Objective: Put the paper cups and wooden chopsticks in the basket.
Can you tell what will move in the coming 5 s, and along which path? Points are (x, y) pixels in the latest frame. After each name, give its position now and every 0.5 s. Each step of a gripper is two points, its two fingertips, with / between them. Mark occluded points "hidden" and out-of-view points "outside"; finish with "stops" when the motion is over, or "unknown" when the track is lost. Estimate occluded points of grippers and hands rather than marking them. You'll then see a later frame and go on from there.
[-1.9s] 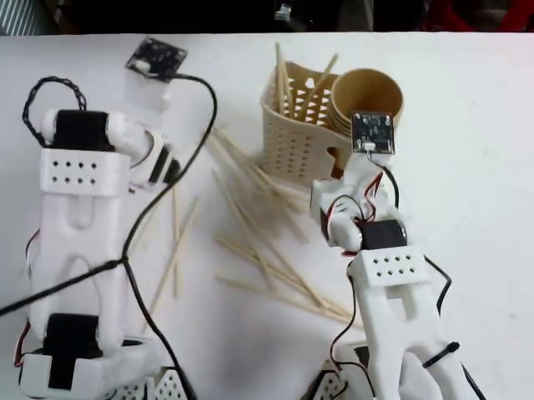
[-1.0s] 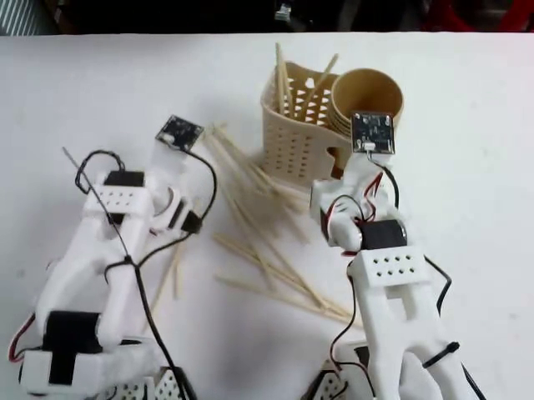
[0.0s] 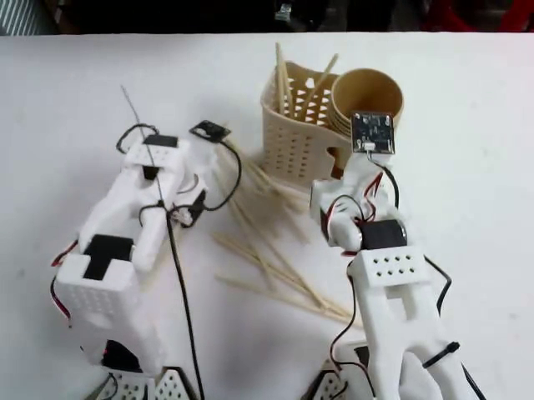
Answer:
wooden chopstick: (176, 228) (176, 212) (169, 182) (188, 128) (225, 66) (259, 30) (279, 23) (293, 21) (307, 69) (313, 116) (315, 138)
left gripper: (172, 223)/(179, 226) (173, 207)/(179, 210) (167, 177)/(173, 179) (186, 118)/(195, 120) (224, 48)/(239, 53) (258, 3)/(273, 7) (278, 0)/(293, 0) (293, 0)/(309, 0) (309, 23)/(330, 34) (238, 38)/(268, 51) (161, 107)/(195, 124)

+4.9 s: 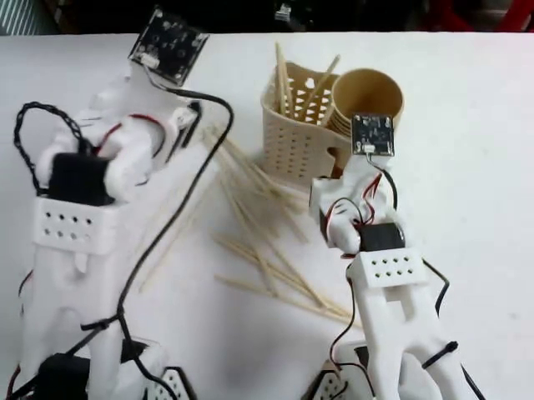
wooden chopstick: (177, 236) (177, 236) (177, 236) (177, 235) (179, 229) (179, 225) (179, 224) (177, 207) (180, 166) (223, 73) (276, 15)
wooden chopstick: (155, 219) (155, 219) (155, 219) (157, 219) (164, 218) (173, 218) (174, 218) (173, 202) (177, 161) (220, 69) (274, 12)
left gripper: (164, 88)/(198, 103) (148, 183)/(183, 205) (159, 206)/(191, 225) (159, 213)/(191, 231) (162, 218)/(188, 232) (171, 219)/(182, 225) (173, 220)/(180, 225) (171, 202)/(178, 207) (175, 161)/(182, 166) (219, 62)/(231, 64) (274, 0)/(290, 0)

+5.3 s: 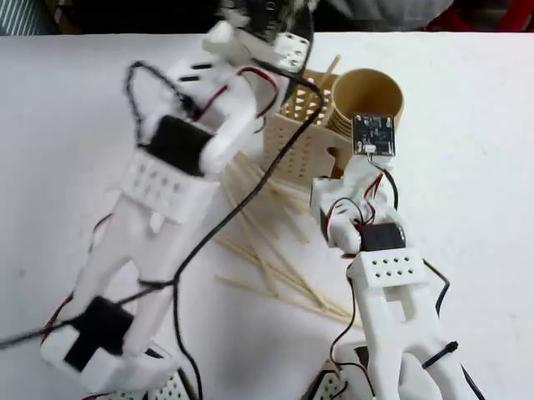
wooden chopstick: (300, 12) (309, 66) (315, 109) stops
wooden chopstick: (297, 10) (296, 59) (294, 100) (291, 104) stops
left gripper: (300, 0)/(315, 0) (297, 20)/(320, 29) (278, 37)/(308, 53) (163, 66)/(196, 75) (91, 125)/(113, 128) (88, 189)/(101, 191) (102, 239)/(113, 241) stops
right gripper: (334, 212)/(347, 209) (334, 212)/(347, 209) (334, 212)/(347, 209) (333, 212)/(347, 210) (319, 217)/(333, 214) (286, 227)/(301, 220) (249, 235)/(267, 224) (241, 237)/(259, 225) (242, 236)/(261, 223) (246, 234)/(263, 221) (252, 230)/(264, 221)

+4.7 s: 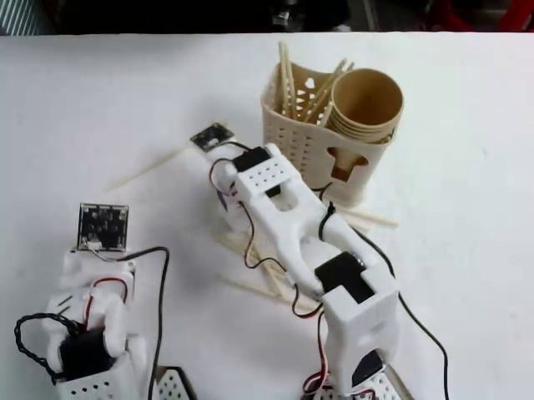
wooden chopstick: (240, 187) (238, 188) (230, 195) (211, 178) (225, 94) (282, 22) (307, 33) (296, 84) (289, 109) stops
wooden chopstick: hidden hidden (275, 256) (266, 244) (266, 160) (270, 71) hidden (295, 108) (292, 112) stops
right gripper: (248, 233)/(264, 221) (255, 229)/(264, 222) (253, 230)/(259, 226) (243, 217)/(249, 213) (249, 132)/(257, 129) (280, 30)/(292, 28) (306, 24)/(321, 22) (303, 59)/(325, 57) (304, 92)/(333, 88) (283, 161)/(310, 152) (244, 252)/(265, 238)

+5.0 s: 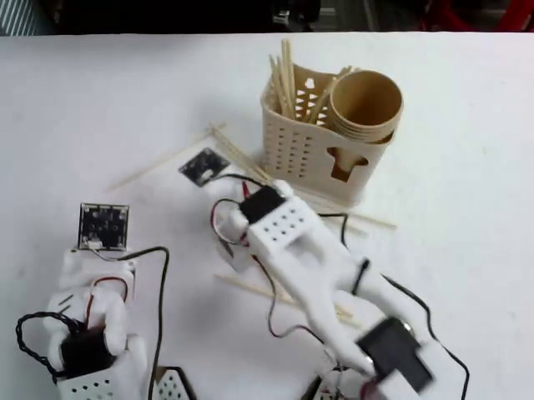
wooden chopstick: (246, 236) (246, 236) (244, 228) (227, 195) (237, 188) (256, 223) (256, 229) (251, 228) (244, 215) (230, 172) (234, 88)
wooden chopstick: (278, 274) (278, 274) (278, 269) (278, 263) (277, 263) (276, 262) (274, 259) (272, 256) (267, 242) (256, 199) (249, 116)
wooden chopstick: (289, 277) (289, 277) (285, 271) (281, 258) (281, 259) (280, 259) (278, 257) (276, 255) (270, 242) (259, 200) (252, 117)
right gripper: (244, 252)/(265, 238) (245, 262)/(265, 248) (257, 250)/(263, 245) (256, 223)/(262, 218) (267, 227)/(276, 220) (268, 253)/(282, 241) (265, 254)/(277, 244) (261, 248)/(269, 242) (254, 234)/(261, 228) (241, 189)/(249, 183) (234, 102)/(246, 97)

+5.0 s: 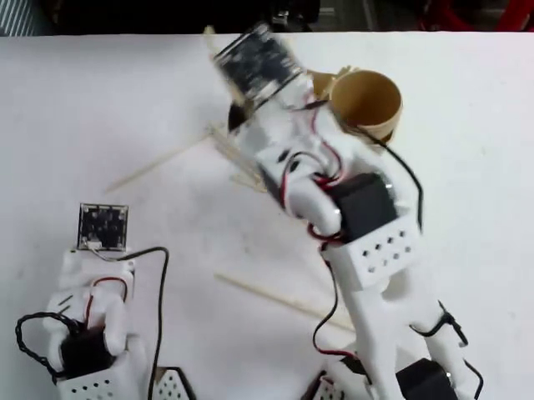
wooden chopstick: (234, 88) (292, 274) stops
wooden chopstick: (249, 116) (295, 25) (306, 38) hidden hidden (306, 138) stops
wooden chopstick: (252, 117) (299, 27) (309, 39) hidden hidden (311, 139) stops
left gripper: (104, 238)/(113, 240) (104, 238)/(113, 240) (104, 238)/(113, 240) (104, 238)/(113, 240) (105, 237)/(115, 239) (107, 235)/(116, 237) (143, 221)/(151, 226) (224, 241)/(229, 251) (261, 262)/(262, 278) (285, 282)/(281, 302) (290, 286)/(285, 309)
right gripper: (234, 102)/(246, 97) (285, 3)/(299, 1) (296, 11)/(314, 9) (302, 41)/(326, 38) (307, 114)/(332, 108) (313, 216)/(335, 207) (371, 231)/(391, 231) (424, 226)/(441, 232) (438, 226)/(455, 234) (445, 227)/(461, 236) (447, 226)/(463, 235)

